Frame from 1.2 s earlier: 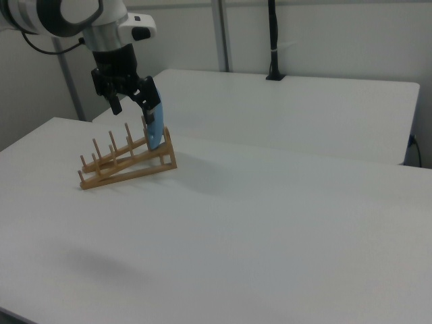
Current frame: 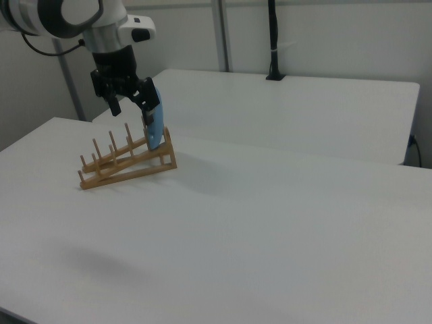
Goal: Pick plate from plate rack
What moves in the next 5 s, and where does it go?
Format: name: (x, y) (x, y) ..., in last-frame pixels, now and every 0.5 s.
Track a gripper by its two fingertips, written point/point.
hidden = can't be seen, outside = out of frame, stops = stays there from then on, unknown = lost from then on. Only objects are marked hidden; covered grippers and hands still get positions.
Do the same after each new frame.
gripper: (147, 123)/(118, 114) (149, 127)/(119, 119) (162, 118)/(128, 116) (162, 81)/(133, 81) (159, 86)/(136, 87) (166, 100)/(146, 102) (161, 100)/(151, 100) (153, 97)/(150, 97) (149, 79)/(148, 79) (150, 72)/(144, 73) (157, 91)/(141, 92)

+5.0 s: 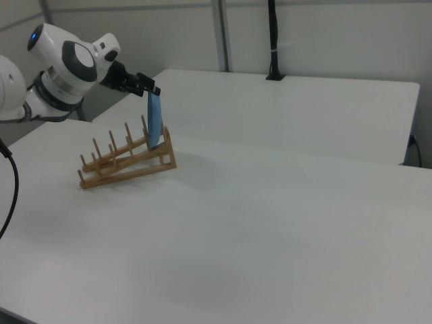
blue plate: (155, 117) (153, 114) (153, 103) (153, 85) (134, 100) (139, 142) (149, 189) (155, 222) (156, 228) (158, 231) (160, 234)
wooden plate rack: (129, 157) (132, 152) (135, 147) (138, 144) stops
gripper: (158, 92)/(142, 93) (158, 105)/(149, 107) (155, 104)/(153, 104) (155, 79)/(152, 79) (144, 93)/(141, 93) (161, 143)/(157, 142) (173, 191)/(169, 190) (180, 218)/(176, 217) (188, 221)/(171, 216) (198, 190)/(167, 179) (159, 136)/(133, 122)

